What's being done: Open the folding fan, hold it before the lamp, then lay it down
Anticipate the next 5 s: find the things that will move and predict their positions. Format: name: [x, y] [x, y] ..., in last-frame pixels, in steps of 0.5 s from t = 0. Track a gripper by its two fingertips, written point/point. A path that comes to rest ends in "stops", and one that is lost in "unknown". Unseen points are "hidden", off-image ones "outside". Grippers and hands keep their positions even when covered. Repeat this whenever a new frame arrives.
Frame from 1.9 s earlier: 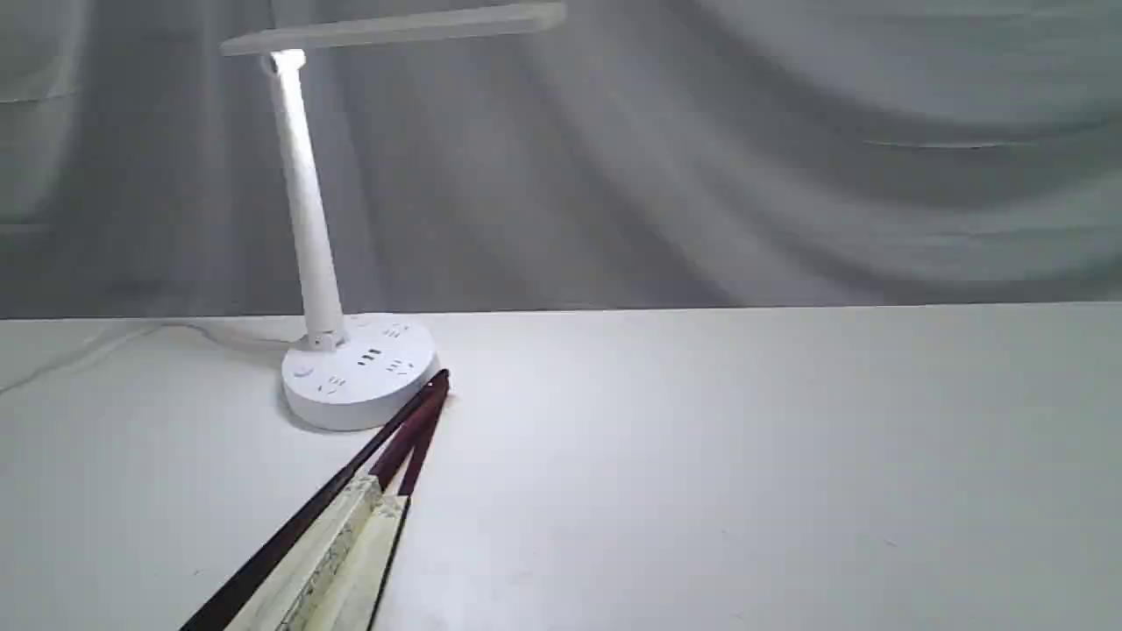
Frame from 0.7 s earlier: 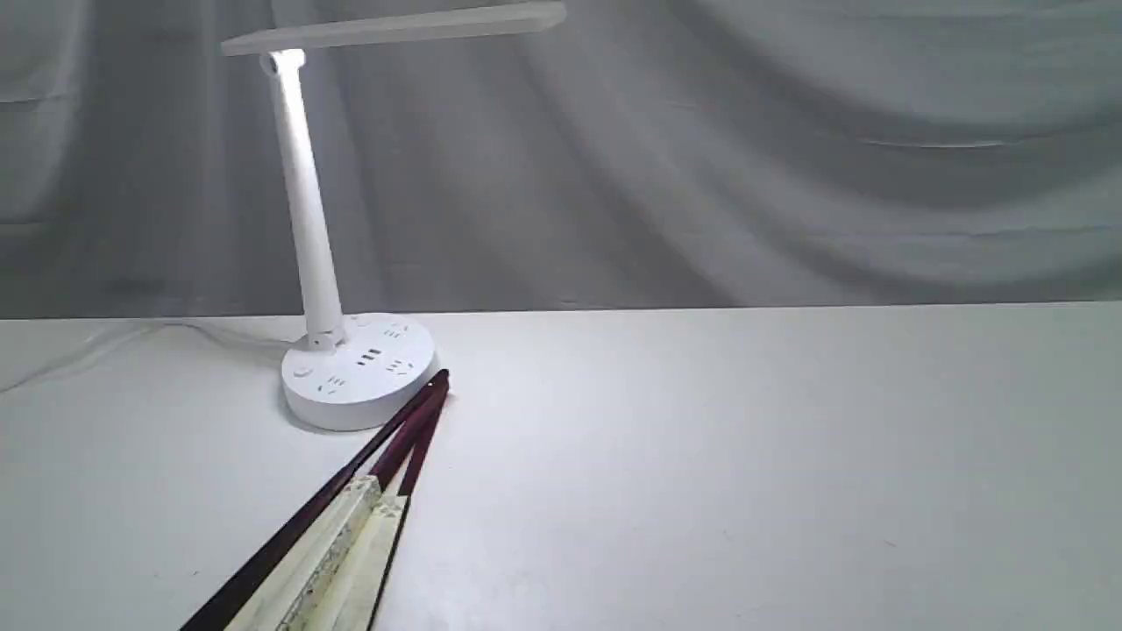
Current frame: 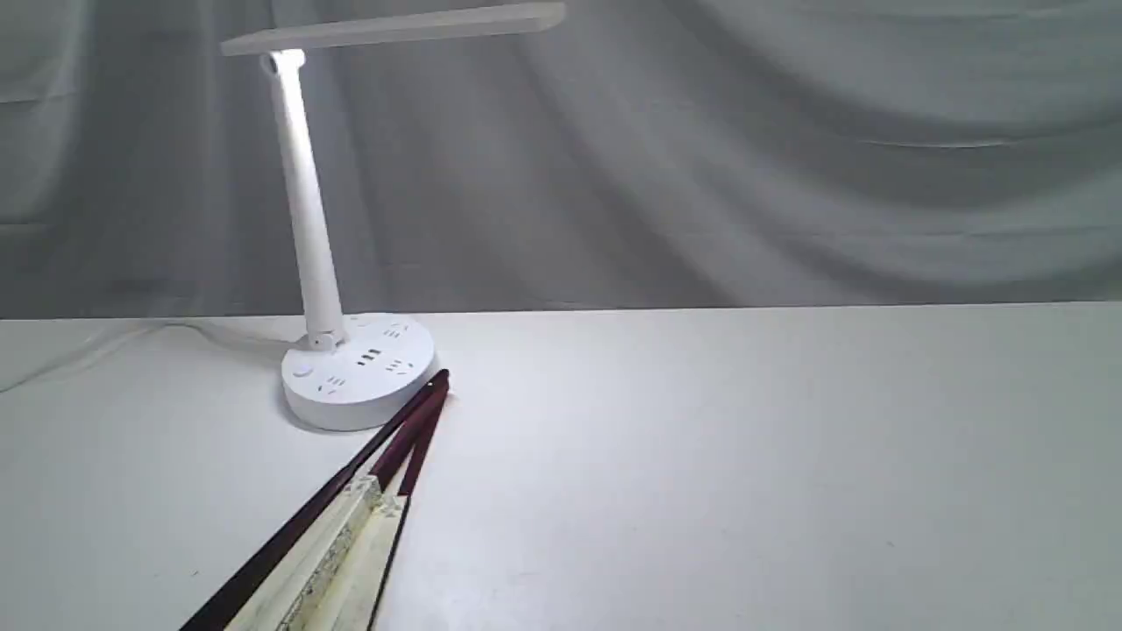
robot's left gripper: outside outside outside outside outside outside [56, 581]/[81, 579] [190, 604]/[228, 604] [271, 603]/[306, 606] [262, 588]/[321, 597] [306, 584]/[348, 605]

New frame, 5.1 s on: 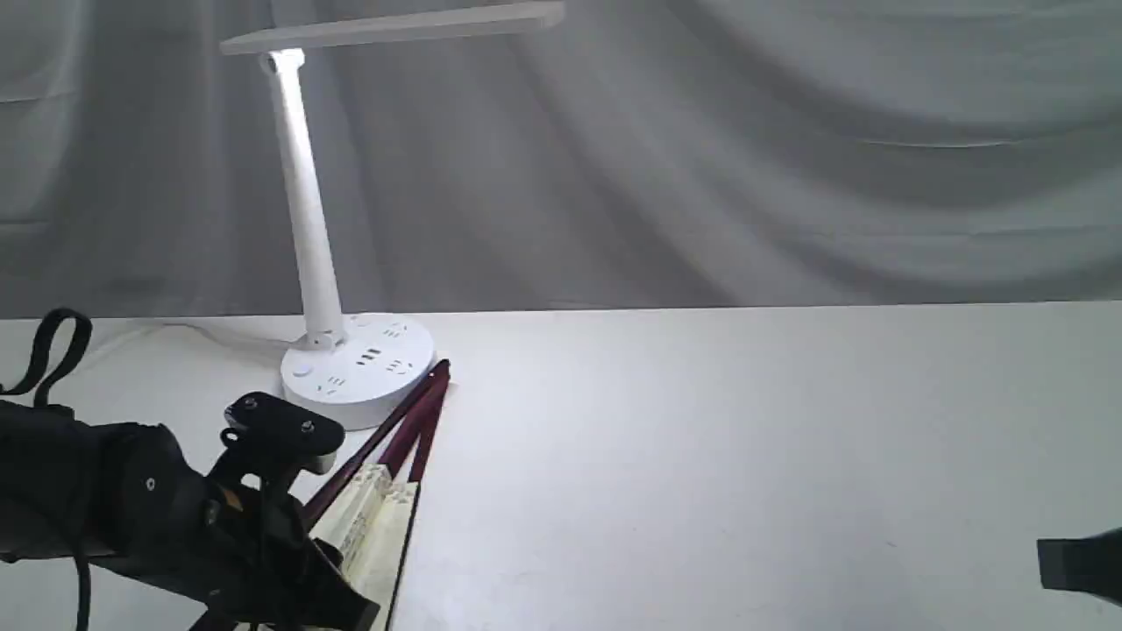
folding fan with maroon ribs: [347, 529] [347, 529] [382, 536] [417, 543] [439, 547] [441, 547] [442, 547] [443, 547] [444, 547] [444, 543] [445, 536]
robot's left gripper: [309, 582]/[351, 602] [310, 562]/[344, 594] [396, 573]/[417, 622] [483, 532]/[499, 586] [466, 472]/[524, 500] [502, 465]/[561, 482] [454, 434]/[512, 447] [454, 461]/[511, 472] [476, 474]/[527, 494] [495, 463]/[520, 512] [556, 476]/[557, 519]

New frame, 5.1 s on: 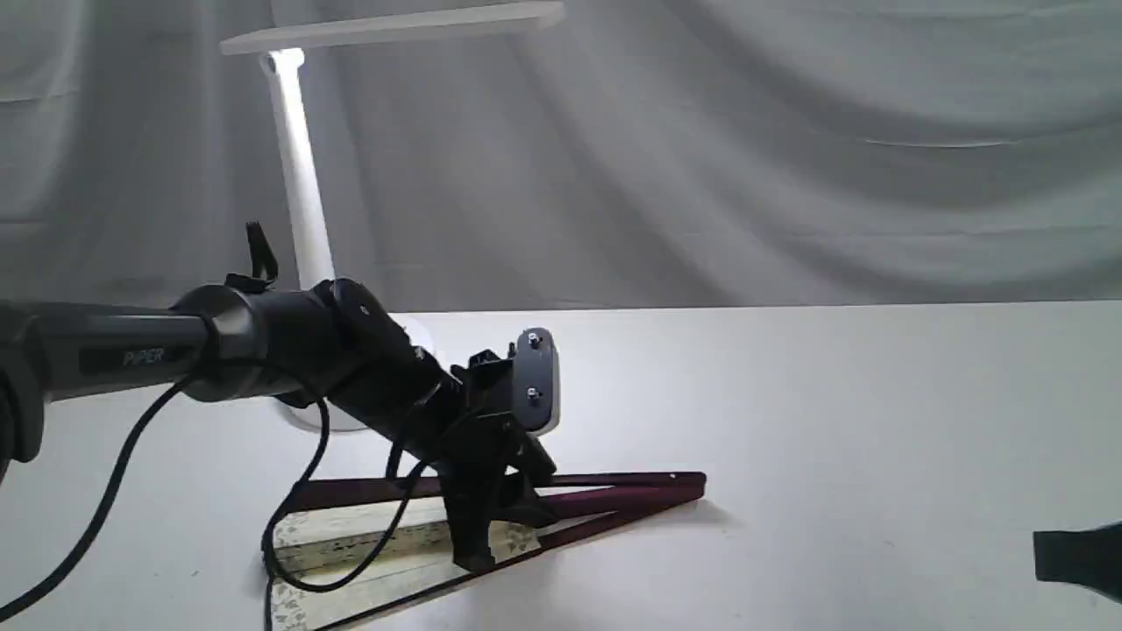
folding fan with maroon ribs: [445, 535] [445, 535] [445, 535] [445, 535] [445, 535] [442, 536] [433, 539] [424, 542] [410, 550] [412, 550] [421, 550]
robot's left gripper: [560, 474]/[560, 519] [569, 449]/[568, 529] [538, 394]/[586, 438] [462, 488]/[524, 511] [439, 502]/[501, 511] [409, 587]/[474, 595] [414, 600]/[482, 600] [415, 602]/[482, 601] [397, 559]/[465, 558] [366, 600]/[437, 594] [359, 552]/[429, 540]
robot's right gripper: [1119, 579]/[1119, 579] [1119, 580]/[1119, 580] [1079, 530]/[1079, 530] [827, 439]/[868, 442] [701, 436]/[740, 425] [681, 481]/[711, 459] [665, 482]/[693, 457] [653, 522]/[675, 496] [643, 536]/[660, 513] [580, 427]/[607, 422] [601, 466]/[612, 462]

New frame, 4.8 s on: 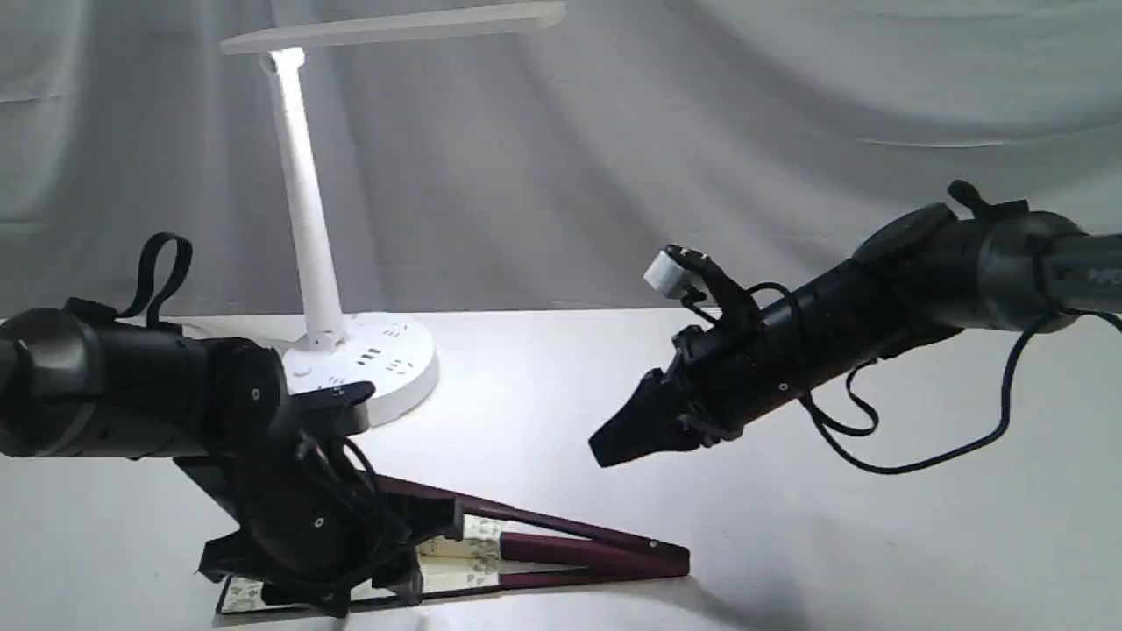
folding fan with maroon ribs: [421, 550] [421, 550] [421, 550] [455, 532] [484, 529] [496, 528] [496, 528] [497, 530] [497, 533] [498, 536] [577, 417]
robot's left gripper: [361, 601]/[432, 589] [334, 541]/[404, 530] [340, 562]/[409, 554] [392, 545]/[457, 544] [420, 528]/[486, 529] [378, 502]/[451, 503] [328, 542]/[406, 544] [309, 568]/[389, 571] stops
robot's right gripper: [594, 458]/[607, 454] [600, 471]/[611, 469] [619, 499]/[632, 498] [620, 501]/[634, 500] [608, 457]/[635, 460] [588, 445]/[620, 458] [544, 482]/[577, 487] [522, 486]/[554, 496] [506, 500]/[531, 511] [529, 514]/[538, 518] [602, 397]/[607, 400]

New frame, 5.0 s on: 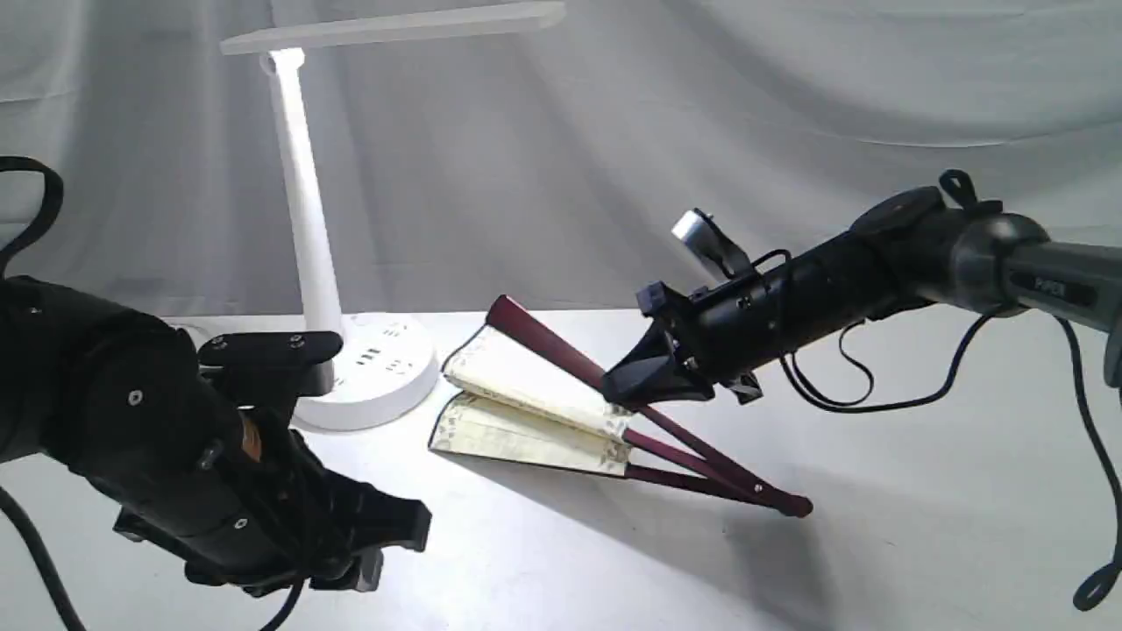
folding fan with maroon ribs: [577, 419] [576, 389] [570, 354] [572, 314] [633, 324] [672, 387] [678, 414] stops
robot's left gripper: [305, 572]/[386, 575] [303, 576]/[383, 580] [310, 564]/[390, 567] [311, 555]/[389, 560] [314, 550]/[392, 554] [330, 521]/[407, 524] [373, 460]/[407, 464] [410, 413]/[429, 414] [417, 437]/[451, 390] [496, 454]/[500, 384] [557, 387]/[546, 313]
robot's right gripper: [600, 403]/[605, 406] [599, 349]/[603, 355] [605, 346]/[607, 354] [605, 292]/[607, 300] [674, 295]/[677, 303] [709, 361]/[712, 369] [711, 376]/[713, 385] stops

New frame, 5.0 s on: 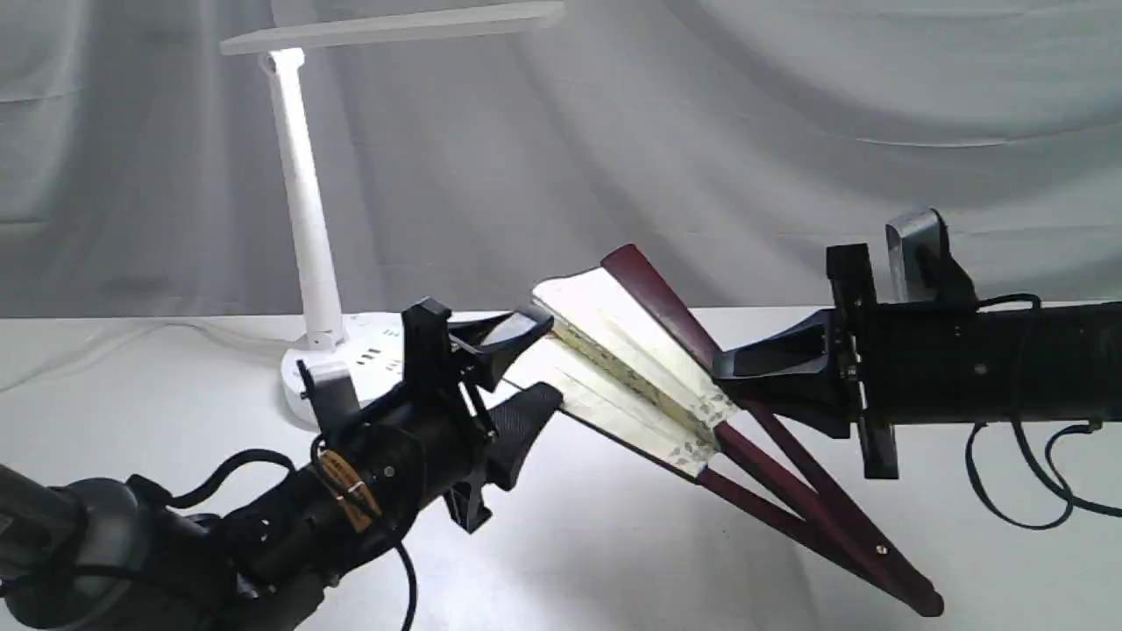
folding fan with maroon ribs: [678, 410] [678, 405] [678, 401] [678, 401] [678, 401] [678, 399] [708, 422] [710, 437] [707, 447] [708, 455] [708, 461]
robot's left gripper: [560, 393]/[549, 318] [594, 428]/[579, 348] [578, 415]/[569, 350] [567, 407]/[558, 341] [580, 372]/[569, 316] [575, 347]/[574, 344] [602, 359]/[601, 357] [622, 379]/[622, 377] [597, 372]/[596, 370] [599, 375]/[599, 373] [605, 382]/[605, 380]
robot's right gripper: [711, 373]/[713, 381] [711, 372]/[714, 380] [711, 363]/[713, 371] [711, 363]/[713, 371] [711, 364]/[713, 372] [711, 364]/[713, 372] [703, 332]/[720, 376] [699, 336]/[710, 388] [701, 341]/[707, 379] [671, 339]/[677, 378] [672, 363]/[673, 373]

